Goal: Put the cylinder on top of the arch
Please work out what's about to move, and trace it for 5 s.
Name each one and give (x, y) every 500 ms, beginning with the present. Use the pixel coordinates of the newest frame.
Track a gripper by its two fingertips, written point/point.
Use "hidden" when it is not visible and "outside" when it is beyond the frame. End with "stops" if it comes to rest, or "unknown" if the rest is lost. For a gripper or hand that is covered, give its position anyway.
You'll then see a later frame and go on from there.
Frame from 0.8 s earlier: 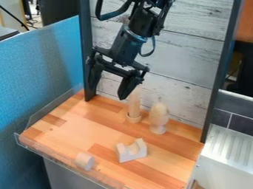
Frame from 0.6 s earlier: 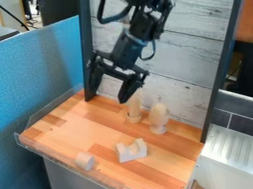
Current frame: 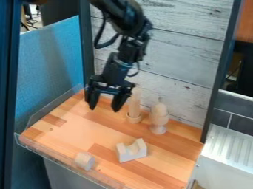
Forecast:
short wooden cylinder: (85, 161) (85, 161) (85, 161) (85, 161) (85, 161) (87, 159) (91, 151) (95, 142) (107, 135) (117, 138) (127, 140)
black robot gripper: (92, 109)/(115, 112) (84, 124)/(105, 122) (82, 145)/(98, 142) (84, 152)/(98, 150) (82, 164)/(97, 164) (86, 163)/(99, 162) (88, 156)/(102, 155) (91, 148)/(106, 147) (103, 142)/(119, 141) (112, 144)/(127, 144) (121, 147)/(136, 146)

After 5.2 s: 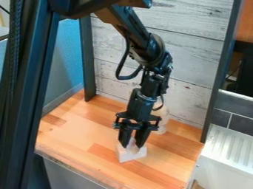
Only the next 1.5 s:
black robot gripper: (125, 148)/(139, 148) (128, 147)/(142, 147) (127, 147)/(143, 147) (123, 150)/(144, 150)

